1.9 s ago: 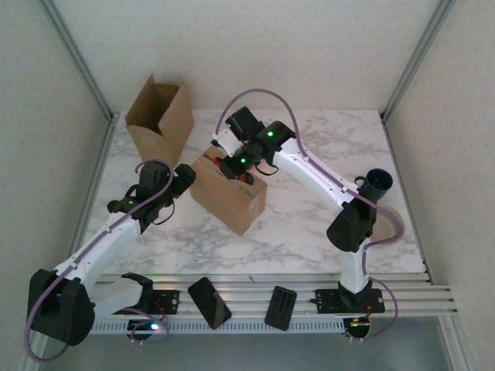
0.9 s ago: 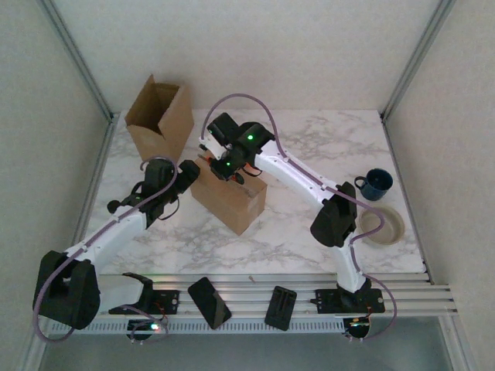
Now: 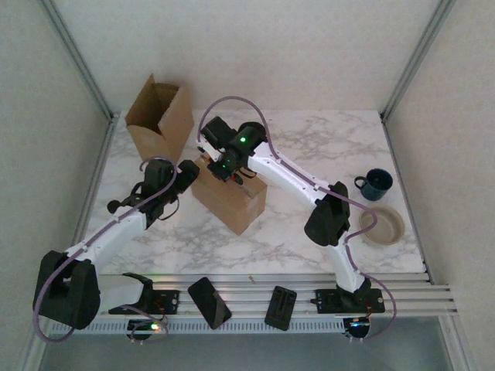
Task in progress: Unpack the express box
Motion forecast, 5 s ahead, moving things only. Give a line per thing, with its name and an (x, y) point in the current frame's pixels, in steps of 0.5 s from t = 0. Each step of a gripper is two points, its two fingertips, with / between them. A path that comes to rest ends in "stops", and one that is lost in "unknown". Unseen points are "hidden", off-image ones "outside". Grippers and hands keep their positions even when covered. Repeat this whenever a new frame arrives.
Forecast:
orange and black utility knife: (221, 169) (221, 169) (225, 173) (231, 178) (239, 185) (261, 201) (279, 214) (288, 221) (284, 214) (279, 199) (279, 191)
robot's left gripper: (178, 185)/(193, 167) (178, 185)/(193, 168) (179, 185)/(193, 168) (179, 185)/(193, 168) (179, 185)/(193, 168) (179, 185)/(194, 167) (180, 185)/(194, 168) (179, 172)/(196, 155) (169, 153)/(186, 141) (170, 167)/(187, 156) (173, 174)/(191, 162)
robot's right gripper: (220, 172)/(223, 168) (219, 172)/(223, 168) (223, 174)/(227, 171) (226, 179)/(229, 176) (239, 189)/(243, 185) (258, 204)/(262, 201) (268, 218)/(272, 215) (295, 220)/(300, 217) (275, 214)/(281, 214) (269, 201)/(274, 201) (277, 190)/(282, 190)

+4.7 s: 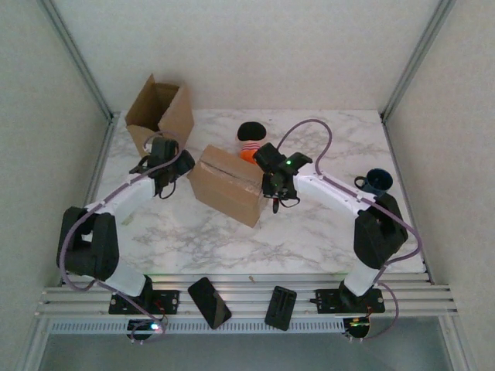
taped cardboard box: (228, 185) (233, 185) (234, 185) (234, 184) (234, 184) (241, 182) (242, 181) (243, 180) stops
orange and black utility knife: (277, 193) (281, 190) (299, 192) (300, 192) (300, 194) (293, 197) (292, 209) (291, 205) (290, 201) (289, 197) (290, 196)
robot's left gripper: (170, 171)/(188, 160) (168, 170)/(188, 157) (160, 149)/(182, 131) (183, 171)/(204, 156) (191, 173)/(212, 158) (197, 173)/(217, 158) stops
robot's right gripper: (273, 193)/(277, 193) (278, 190)/(283, 191) (296, 190)/(301, 192) (298, 191)/(302, 192) (297, 192)/(301, 194) (288, 196)/(293, 197) (285, 208)/(288, 209) (283, 207)/(286, 209) (285, 202)/(289, 204) (282, 196)/(286, 198) (283, 194)/(286, 197)

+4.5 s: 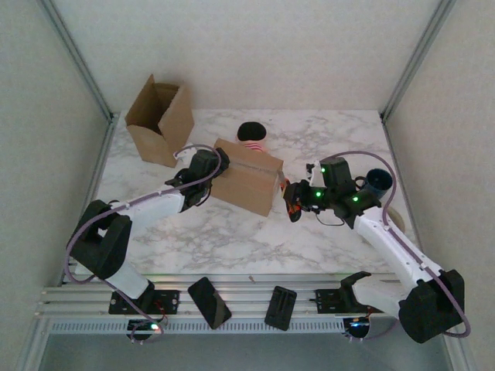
orange and black utility knife: (289, 197) (290, 196) (290, 196) (290, 195) (290, 195) (289, 194) (289, 194) (289, 194) (288, 198) (286, 206) (286, 220)
robot's right gripper: (283, 196)/(286, 198) (283, 194)/(286, 197) (283, 194)/(286, 195) (283, 193)/(286, 195) (284, 193)/(287, 195) (283, 192)/(286, 194) (283, 192)/(286, 194) (282, 194)/(285, 196) (280, 197)/(283, 199) (278, 205)/(281, 207) (278, 225)/(282, 227)

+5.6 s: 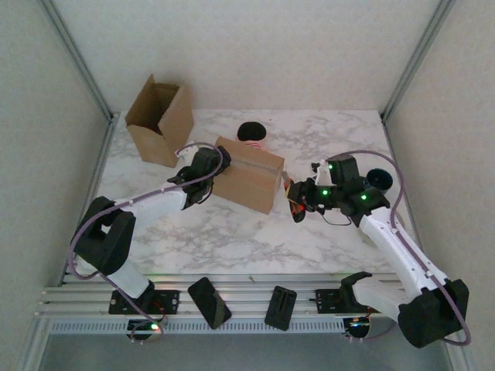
orange and black utility knife: (293, 198) (290, 196) (290, 196) (290, 196) (290, 196) (289, 197) (287, 199) (285, 203) (284, 205) (290, 193) (296, 181)
robot's left gripper: (200, 169)/(220, 154) (200, 169)/(220, 154) (200, 169)/(220, 154) (199, 169)/(220, 154) (199, 169)/(220, 154) (199, 169)/(220, 154) (199, 169)/(220, 154) (199, 169)/(220, 154) (199, 168)/(220, 154) (199, 168)/(221, 153) (192, 159)/(218, 148)
robot's right gripper: (286, 196)/(289, 198) (282, 194)/(285, 196) (283, 195)/(286, 197) (283, 195)/(286, 197) (283, 195)/(286, 197) (282, 195)/(285, 198) (280, 199)/(283, 201) (276, 202)/(279, 205) (274, 209)/(277, 212) (274, 215)/(277, 218) (303, 198)/(307, 200)

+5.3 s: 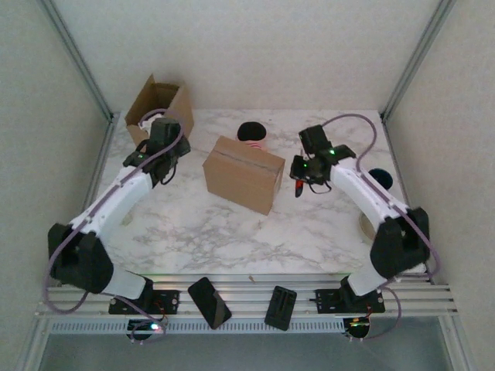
taped cardboard box: (244, 175) (248, 175) (252, 187) (254, 196) (253, 195) (248, 192) (245, 192) (245, 195) (245, 195) (245, 195) (241, 193)
orange and black utility knife: (300, 174) (293, 162) (290, 152) (311, 163) (297, 185) (268, 162) (254, 146) (277, 141) (294, 156) (297, 165) (292, 175)
robot's left gripper: (171, 145)/(181, 139) (191, 163)/(199, 160) (204, 208)/(218, 205) (164, 180)/(182, 174) (194, 181)/(207, 178) (210, 209)/(223, 207) (232, 214)/(252, 213) (202, 200)/(230, 196) (186, 194)/(205, 185) (189, 223)/(193, 220) (198, 207)/(202, 205)
robot's right gripper: (296, 175)/(300, 176) (285, 166)/(290, 167) (281, 149)/(285, 150) (318, 162)/(323, 163) (295, 184)/(300, 185) (263, 152)/(267, 153) (244, 153)/(248, 152) (275, 141)/(280, 141) (291, 162)/(296, 162) (293, 166)/(298, 166) (286, 175)/(291, 176)

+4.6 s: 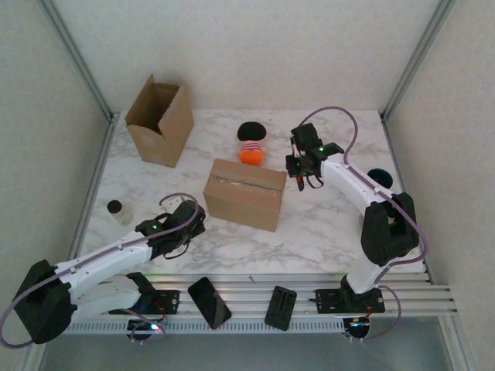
taped cardboard box: (245, 195) (238, 192) (230, 188) (229, 186) (229, 185) (229, 185) (229, 185) (230, 185) (230, 185) (232, 183) (233, 182)
orange and black utility knife: (297, 166) (289, 175) (279, 174) (279, 176) (288, 179) (300, 181) (300, 183) (300, 183) (298, 183) (296, 184) (294, 184)
robot's left gripper: (192, 223)/(196, 221) (196, 206)/(200, 203) (185, 200)/(189, 197) (183, 195)/(187, 192) (162, 189)/(185, 174) (172, 164)/(198, 151) (178, 162)/(203, 151) (182, 165)/(206, 154) (182, 166)/(205, 154) (185, 167)/(207, 154) (184, 170)/(206, 156)
robot's right gripper: (293, 168)/(298, 168) (284, 176)/(288, 176) (275, 173)/(280, 174) (275, 175)/(280, 176) (282, 178)/(287, 179) (297, 180)/(301, 181) (297, 182)/(302, 183) (297, 182)/(301, 183) (296, 182)/(300, 183) (294, 184)/(298, 185) (289, 182)/(294, 183)

